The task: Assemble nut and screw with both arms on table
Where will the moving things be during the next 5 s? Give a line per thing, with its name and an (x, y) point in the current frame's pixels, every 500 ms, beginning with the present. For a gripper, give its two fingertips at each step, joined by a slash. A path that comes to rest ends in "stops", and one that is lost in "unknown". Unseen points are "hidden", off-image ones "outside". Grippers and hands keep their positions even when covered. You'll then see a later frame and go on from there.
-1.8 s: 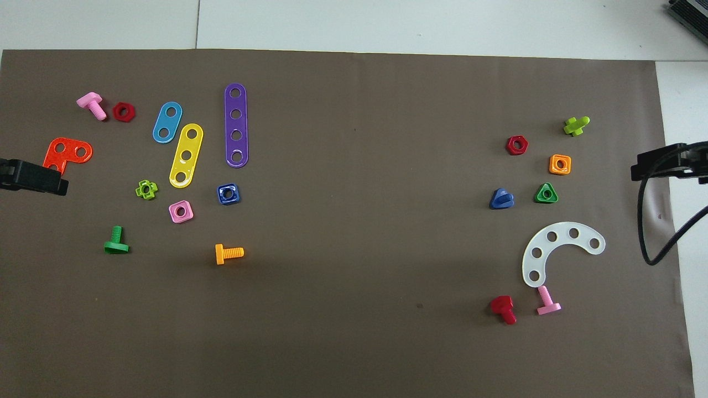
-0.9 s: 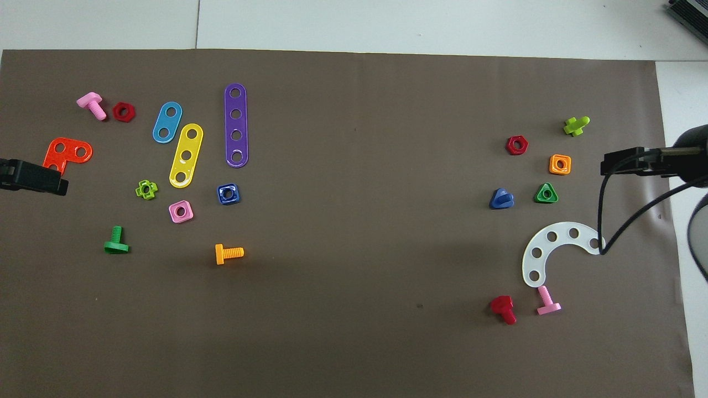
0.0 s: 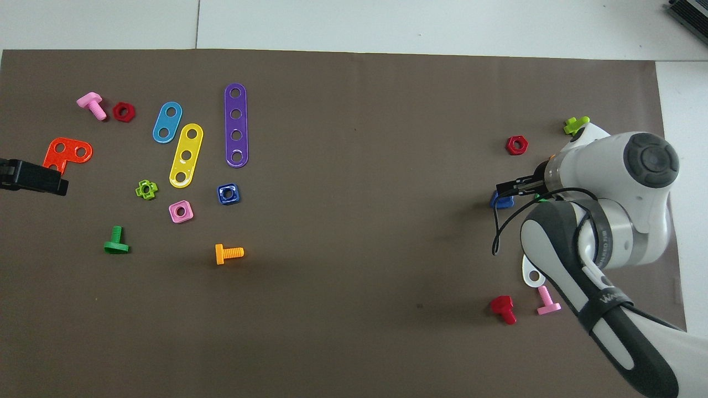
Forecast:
blue triangular-head screw: (502, 199) (502, 199) (502, 198) (503, 197) (509, 187) (448, 172) hidden hidden hidden hidden (348, 202)
robot's right gripper: (531, 184)/(493, 193) (522, 187)/(492, 197) (515, 193)/(498, 199) (510, 195)/(502, 198) (518, 182)/(510, 184) (473, 160)/(463, 161) (388, 173)/(379, 173) (361, 189)/(353, 188) (357, 198)/(350, 197) (370, 194)/(338, 192) (443, 155)/(398, 147)

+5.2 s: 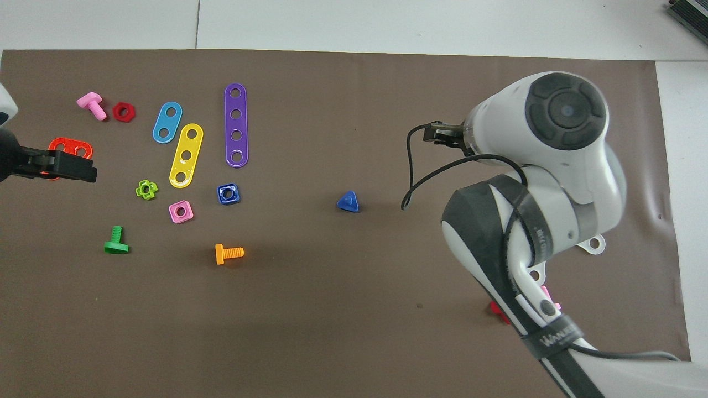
blue square nut: (228, 193) (228, 193) (228, 193) (228, 193) (228, 193) (228, 193) (228, 194) (231, 185) (236, 174) hidden hidden
robot's left gripper: (84, 174)/(24, 171) (152, 171)/(102, 172) (192, 170)/(149, 174) (227, 174)/(188, 179) (235, 177)/(200, 183) (239, 183)/(207, 188) (235, 186)/(213, 189) (233, 178)/(214, 181) (277, 163)/(257, 165) (335, 184)/(315, 186) (351, 188)/(332, 191)
robot's right gripper: (489, 147)/(441, 138) (610, 158)/(554, 152) (703, 171)/(640, 160) (693, 183)/(631, 173) (690, 191)/(627, 183) (701, 187)/(636, 183) (701, 187)/(635, 184) (696, 188)/(631, 184) (689, 189)/(625, 185) stops

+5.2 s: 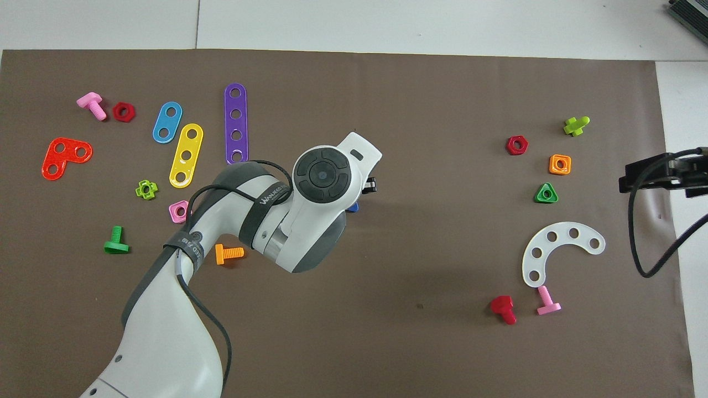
robot's left gripper: (353, 186)/(333, 189) (353, 188)/(334, 191) (351, 194)/(331, 197) (354, 192)/(329, 196) (356, 185)/(316, 191) (267, 171)/(220, 173) (162, 161)/(107, 160) (77, 147)/(11, 147) (66, 159)/(2, 161) (64, 174)/(2, 173) (64, 170)/(0, 168)

